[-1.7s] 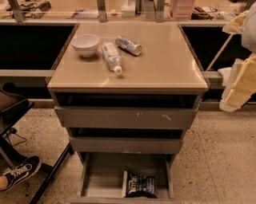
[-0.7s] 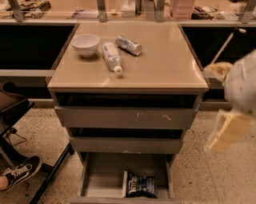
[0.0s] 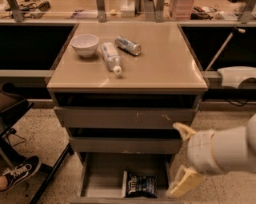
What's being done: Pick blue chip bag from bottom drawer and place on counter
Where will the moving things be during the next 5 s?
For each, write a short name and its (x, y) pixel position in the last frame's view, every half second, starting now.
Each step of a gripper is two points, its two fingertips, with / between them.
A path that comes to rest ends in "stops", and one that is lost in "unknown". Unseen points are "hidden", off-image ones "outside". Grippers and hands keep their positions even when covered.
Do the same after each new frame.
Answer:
robot gripper with yellow fingers: (174, 125)/(169, 195) (165, 168)/(159, 202) (162, 189)/(155, 202) (160, 194)/(152, 202) (154, 188)/(147, 202) (153, 171)/(147, 202) (156, 165)/(147, 199) (156, 163)/(146, 193) (157, 158)/(145, 183) (157, 157)/(143, 179) (152, 163)/(137, 183)

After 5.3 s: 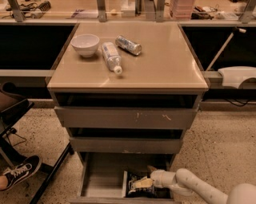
blue chip bag: (140, 185) (140, 185) (140, 185) (140, 185) (140, 186) (139, 188) (140, 188) (142, 188) (149, 184) (163, 175) (183, 157)
robot gripper with yellow fingers: (148, 167)/(134, 185) (148, 169)/(133, 186) (150, 168)/(134, 187) (152, 168)/(135, 188) (151, 172)/(135, 192) (149, 177)/(134, 195) (148, 178)/(135, 192) (144, 183)/(137, 191) (150, 180)/(146, 186) (165, 169)/(162, 177) (183, 150)/(180, 156)

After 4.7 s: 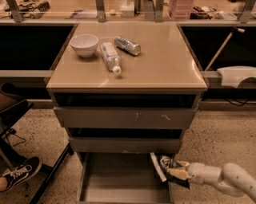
blue chip bag: (171, 171) (189, 151) (205, 135) (219, 122) (234, 108) (229, 47) (226, 22) (216, 18) (194, 21) (183, 27) (182, 46)
robot gripper with yellow fingers: (172, 164)/(169, 171) (188, 143)/(186, 148) (206, 127)/(204, 132) (225, 115)/(223, 120) (244, 102)/(242, 108) (239, 37)/(238, 41) (232, 11)/(230, 14) (217, 8)/(214, 11) (190, 11)/(188, 15) (179, 18)/(177, 22) (178, 38)/(176, 42)

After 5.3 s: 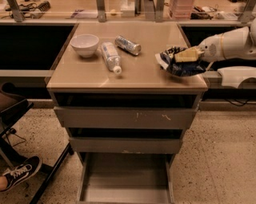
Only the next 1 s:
blue chip bag: (180, 62) (180, 68) (179, 69)
robot gripper with yellow fingers: (177, 55)/(175, 58) (177, 61)/(175, 64) (177, 61)/(175, 65)

